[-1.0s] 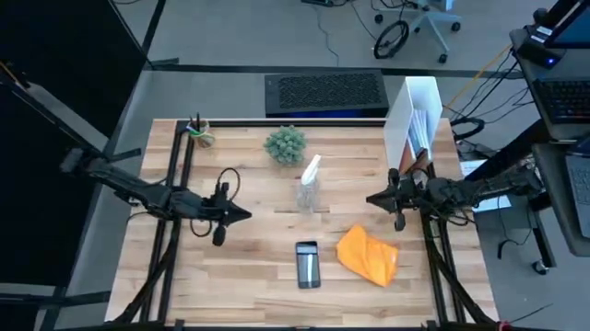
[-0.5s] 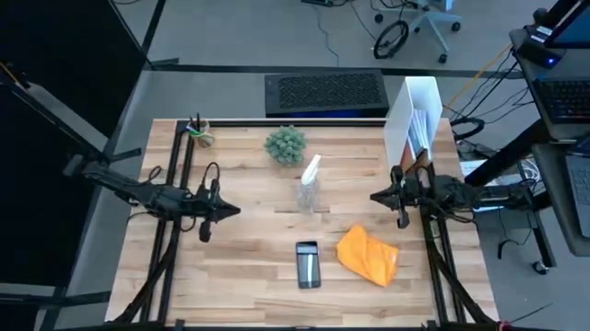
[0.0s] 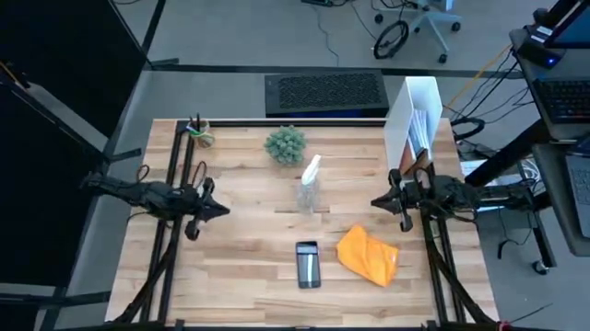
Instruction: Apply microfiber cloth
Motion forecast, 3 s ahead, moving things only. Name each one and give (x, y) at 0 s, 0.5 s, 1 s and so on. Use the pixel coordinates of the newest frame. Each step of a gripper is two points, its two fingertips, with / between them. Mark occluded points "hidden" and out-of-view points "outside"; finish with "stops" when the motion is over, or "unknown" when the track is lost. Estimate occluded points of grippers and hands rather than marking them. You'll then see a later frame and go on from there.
left gripper: (230, 212)/(230, 211) (233, 198)/(233, 196) stops

